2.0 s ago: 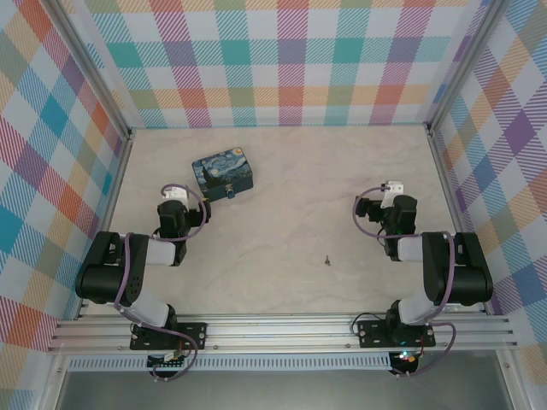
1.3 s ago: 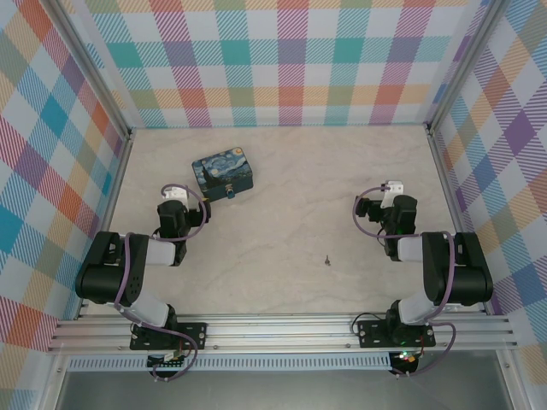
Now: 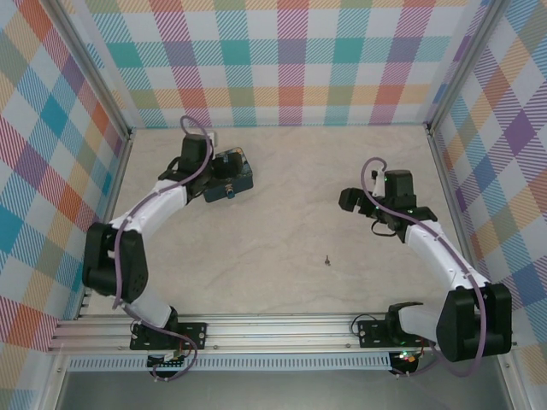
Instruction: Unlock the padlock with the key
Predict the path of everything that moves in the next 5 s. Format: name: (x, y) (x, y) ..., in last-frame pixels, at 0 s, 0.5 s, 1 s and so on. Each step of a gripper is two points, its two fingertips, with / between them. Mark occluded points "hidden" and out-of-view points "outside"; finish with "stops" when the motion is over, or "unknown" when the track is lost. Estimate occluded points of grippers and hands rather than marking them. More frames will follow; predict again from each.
Starry Night tin box: (222, 174) (223, 175) (230, 180) (244, 192) (258, 198) stops
small blue padlock: (230, 193) (230, 193) (235, 199) (248, 213) (259, 219) (264, 219) stops
small metal key: (327, 261) (327, 261) (327, 261) (327, 261) hidden hidden hidden hidden hidden hidden (311, 209)
robot's left gripper: (208, 163)/(236, 160) (228, 163)/(253, 162) (238, 171)/(264, 173) (254, 190)/(281, 193) (272, 192)/(299, 194) (267, 184)/(295, 186) (253, 185)/(281, 187) (251, 186)/(279, 187) (251, 187)/(278, 188) (250, 192)/(278, 190) (278, 188)/(293, 184)
robot's right gripper: (344, 197)/(370, 203) (340, 208)/(367, 215) (341, 210)/(368, 217) (338, 225)/(363, 231) (322, 257)/(343, 261) (321, 262)/(335, 263) (323, 262)/(331, 262) (325, 264)/(330, 264) (329, 264)/(329, 264) (326, 248)/(326, 248) (312, 214)/(312, 214)

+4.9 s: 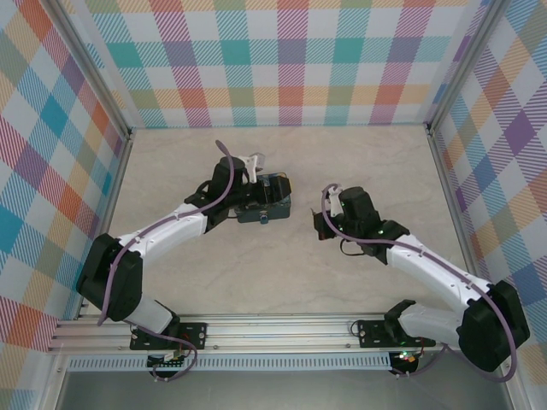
small metal key: (313, 212) (306, 200) (305, 200) (305, 200) (305, 198) (304, 194) stops
robot's left gripper: (273, 189)/(290, 186) (297, 192)/(307, 191) (304, 191)/(308, 191) (305, 192)/(307, 192) (307, 190)/(307, 190) (306, 186)/(306, 186) stops
robot's right gripper: (314, 219)/(315, 219) (307, 207)/(307, 207) (305, 207)/(305, 207) (304, 205)/(305, 205) (307, 200)/(313, 200) (310, 196)/(316, 193) (305, 194)/(308, 192) (302, 194)/(305, 193) stops

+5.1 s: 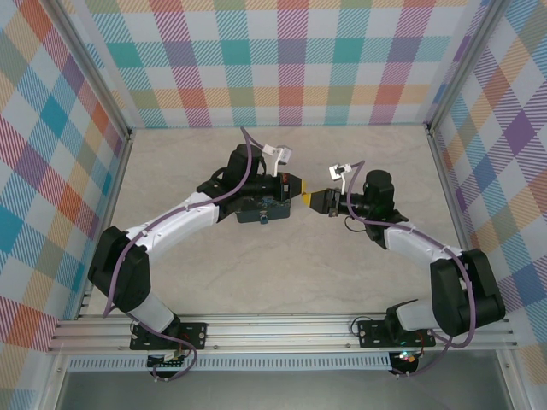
small metal key: (303, 193) (303, 193) (303, 193) (306, 197) (299, 198) (296, 197) (294, 196) (292, 195) (291, 194) (286, 188) (279, 180)
robot's left gripper: (305, 186)/(305, 186) (305, 186)/(305, 186) (305, 186)/(305, 186) (288, 180)/(303, 183) (249, 209)/(271, 207) (245, 227)/(267, 222) (256, 223)/(277, 218) (251, 215)/(273, 213) (243, 209)/(264, 208) (249, 203)/(267, 203) (250, 207)/(266, 206)
robot's right gripper: (302, 198)/(305, 197) (302, 196)/(303, 196) (303, 196)/(303, 196) (306, 201)/(306, 201) (300, 203)/(301, 203) (299, 198)/(299, 198) (299, 200)/(299, 200) (294, 197)/(295, 197) (293, 197)/(293, 197) (288, 191)/(289, 191) (276, 185)/(276, 185)

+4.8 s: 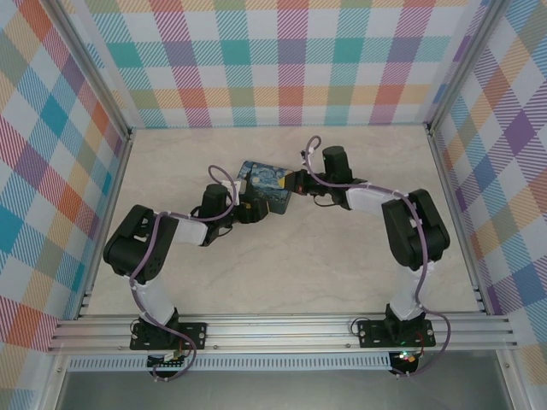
Starry Night tin box: (264, 187) (264, 187) (264, 186) (265, 185) (265, 185) (265, 185) (266, 184) (267, 184) (267, 184) (271, 186) (275, 189)
small metal key: (280, 180) (276, 180) (273, 180) (273, 180) (273, 180) (273, 180) (273, 180) (273, 180) (276, 186) (281, 206) (285, 223)
robot's left gripper: (250, 206)/(266, 205) (250, 207)/(266, 206) (252, 206)/(267, 206) (256, 204)/(267, 204) (263, 208)/(272, 207) (263, 207)/(270, 205) (262, 206)/(269, 203) (262, 206)/(267, 203) (263, 206)/(267, 204) (271, 210)/(274, 207) (275, 214)/(279, 212)
robot's right gripper: (280, 183)/(280, 183) (273, 182)/(274, 182) (274, 185)/(274, 186) (274, 185)/(274, 185) (274, 185)/(274, 185) (274, 185)/(274, 185) (273, 185)/(274, 185) (273, 185)/(274, 185) (277, 189)/(278, 189) (289, 223)/(289, 223) (288, 227)/(288, 227)

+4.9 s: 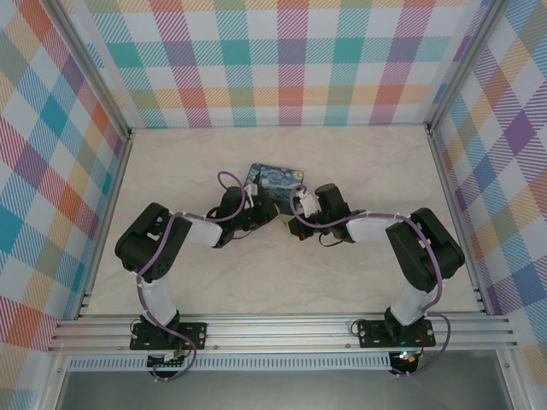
small metal key: (285, 224) (286, 221) (287, 217) (287, 216) (287, 215) (287, 214) (289, 210) hidden hidden hidden hidden
robot's right gripper: (287, 226)/(288, 226) (288, 226)/(288, 226) (288, 223)/(288, 223) (288, 222)/(288, 222) (286, 222)/(287, 222) (286, 219)/(287, 219) (287, 213)/(288, 213) (290, 211)/(290, 211) stops

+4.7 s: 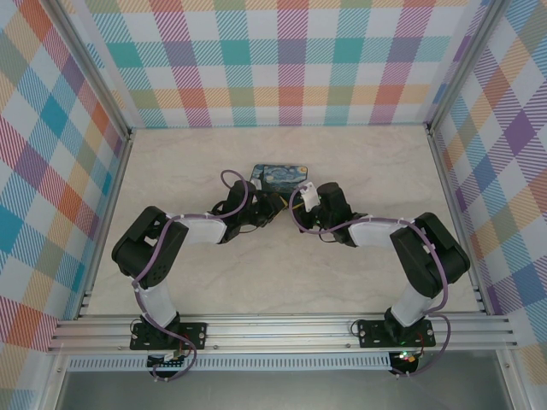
robot's left gripper: (283, 208)/(285, 206) (284, 207)/(286, 205) (285, 207)/(288, 204) (284, 207)/(287, 204) (284, 208)/(286, 205) (284, 212)/(288, 208) (280, 225)/(291, 212) (275, 224)/(283, 213) (277, 223)/(283, 214) (279, 219)/(283, 212) (281, 215)/(282, 212)
robot's right gripper: (290, 211)/(291, 210) (291, 210)/(291, 209) (292, 209)/(293, 209) (291, 209)/(291, 209) (289, 209)/(289, 208) (289, 213)/(289, 213) (287, 222)/(288, 222) stops

